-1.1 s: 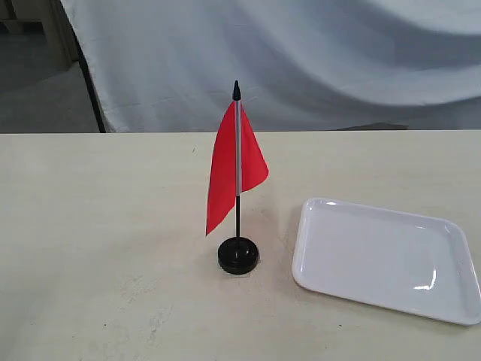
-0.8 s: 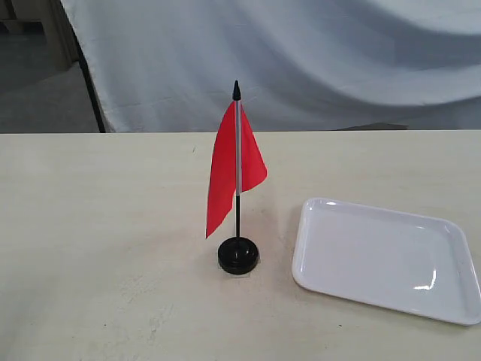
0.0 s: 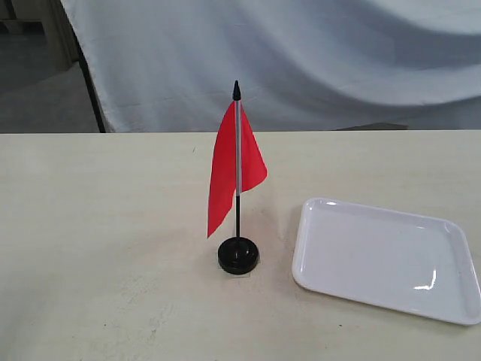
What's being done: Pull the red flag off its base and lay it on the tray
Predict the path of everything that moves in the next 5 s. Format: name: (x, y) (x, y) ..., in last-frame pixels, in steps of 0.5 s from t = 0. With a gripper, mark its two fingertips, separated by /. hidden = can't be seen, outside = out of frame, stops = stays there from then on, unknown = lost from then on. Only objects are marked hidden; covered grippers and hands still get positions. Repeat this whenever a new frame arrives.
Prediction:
red flag on pole: (235, 161) (235, 161) (235, 161) (235, 161) (235, 161) (237, 159) (242, 155) (254, 102) (331, 149) (357, 205) (367, 229)
robot's right gripper: outside outside (408, 87)/(408, 87) (258, 229)/(262, 226) (232, 220)/(275, 191) (207, 218)/(248, 190) (225, 204)/(227, 202) (248, 143)/(250, 141) (441, 161)/(442, 157) (450, 196)/(451, 193) (443, 232)/(443, 229)

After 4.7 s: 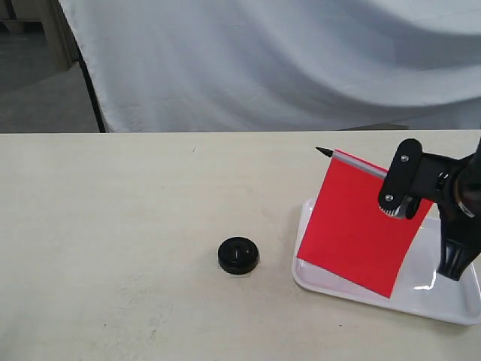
red flag on pole: (366, 221) (368, 235) (374, 244) (381, 245) stops
robot's right gripper: (456, 209)/(457, 206) (439, 245)/(439, 242) (431, 263)/(438, 222) (407, 263)/(411, 228) (356, 218)/(356, 218) (424, 232)/(424, 232) outside outside outside outside outside

